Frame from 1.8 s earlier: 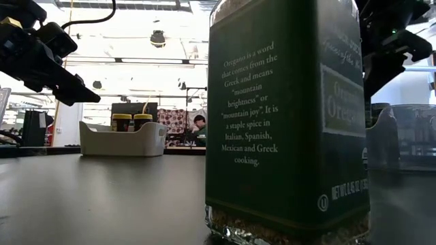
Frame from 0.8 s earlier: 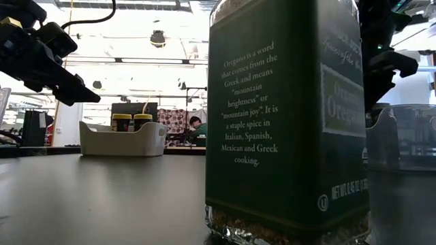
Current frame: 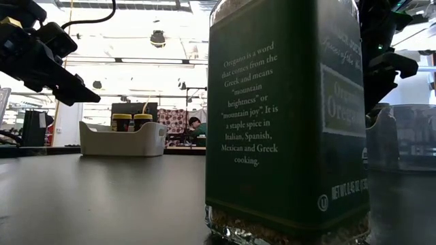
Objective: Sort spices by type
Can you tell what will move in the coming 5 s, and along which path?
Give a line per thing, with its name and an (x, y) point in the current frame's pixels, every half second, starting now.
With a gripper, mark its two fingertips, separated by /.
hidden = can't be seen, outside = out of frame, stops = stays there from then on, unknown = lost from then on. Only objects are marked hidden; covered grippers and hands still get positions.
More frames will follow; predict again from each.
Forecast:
robot's right gripper: (346, 129)/(332, 129) (346, 129)/(332, 129) (346, 129)/(332, 129) (345, 129)/(331, 129) (345, 129)/(331, 129) (345, 129)/(331, 129) (345, 129)/(332, 129) (345, 129)/(332, 129) (344, 128)/(330, 129) (340, 127)/(327, 128) (337, 126)/(324, 127)

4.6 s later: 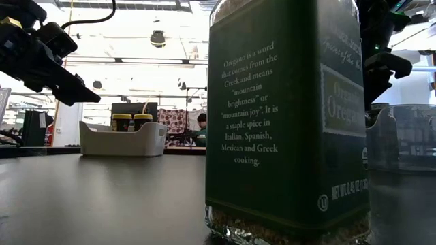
robot's right gripper: (340, 127)/(327, 128) (337, 126)/(324, 127) (337, 125)/(324, 126) (321, 86)/(311, 90) (301, 67)/(295, 73) (293, 60)/(290, 68) (291, 59)/(290, 69) (289, 57)/(289, 67) (285, 60)/(286, 64) (280, 59)/(285, 69) (283, 62)/(288, 73)

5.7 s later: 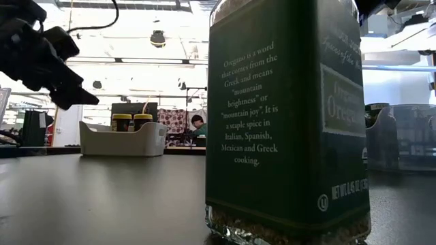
robot's left gripper: (94, 105)/(80, 88) (98, 97)/(91, 72) (105, 95)/(103, 73) (118, 79)/(115, 59) (143, 84)/(149, 70) (150, 84)/(158, 70) (131, 72)/(128, 56) (113, 71)/(105, 56) (113, 69)/(108, 52) stops
robot's right gripper: (285, 65)/(293, 77) (286, 65)/(295, 79) (288, 68)/(297, 81) (296, 76)/(305, 88) (343, 87)/(357, 96) (393, 34)/(407, 53) outside outside outside outside outside

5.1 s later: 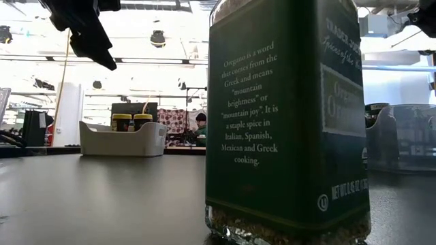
spice jar with red label: hidden hidden hidden hidden hidden hidden (386, 17) hidden (206, 4) (210, 12) (216, 18)
robot's left gripper: (115, 67)/(110, 50) (115, 67)/(110, 50) (115, 67)/(110, 50) (115, 67)/(110, 50) (115, 68)/(111, 50) (116, 67)/(110, 51) (112, 64)/(106, 45) (108, 41)/(98, 17) (103, 40)/(92, 15) (117, 43)/(114, 18) (144, 54)/(147, 31)
robot's right gripper: outside outside outside outside outside outside outside outside/(298, 21) outside/(234, 10) outside/(205, 19) (213, 12)/(212, 30)

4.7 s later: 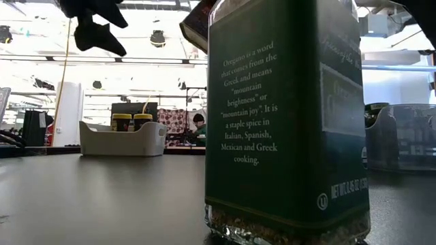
robot's left gripper: (126, 53)/(126, 30) (163, 48)/(168, 22) (181, 35)/(187, 8) (175, 30)/(181, 8) (175, 33)/(183, 5) (179, 33)/(189, 3) (203, 33)/(209, 1) (211, 29)/(217, 0) (210, 31)/(215, 10) (209, 30)/(213, 16) (209, 31)/(213, 16)
robot's right gripper: (210, 12)/(211, 31) (219, 12)/(217, 31) (223, 13)/(220, 32) (223, 13)/(220, 33) (223, 13)/(220, 33) (221, 13)/(219, 32) (221, 14)/(219, 33) (216, 11)/(214, 30) (215, 10)/(213, 30) (213, 8)/(212, 29) (212, 10)/(212, 33)

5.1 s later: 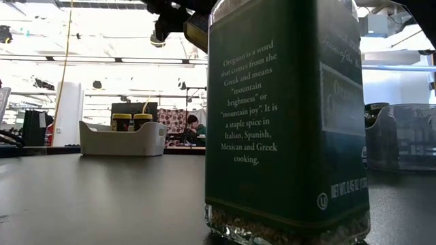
spice jar with red label: (213, 20) (206, 33) (172, 15) (152, 4) hidden hidden hidden hidden hidden (159, 3) (179, 10)
robot's left gripper: (209, 31)/(213, 17) (203, 40)/(207, 27) (170, 20)/(174, 9) outside outside outside outside outside outside outside outside
robot's right gripper: (212, 11)/(213, 35) (244, 13)/(241, 42) (282, 22)/(284, 42) outside/(231, 37) outside/(171, 14) outside/(160, 15) outside/(158, 12) outside/(156, 8) outside/(157, 14) (162, 1)/(169, 22) (178, 16)/(184, 34)

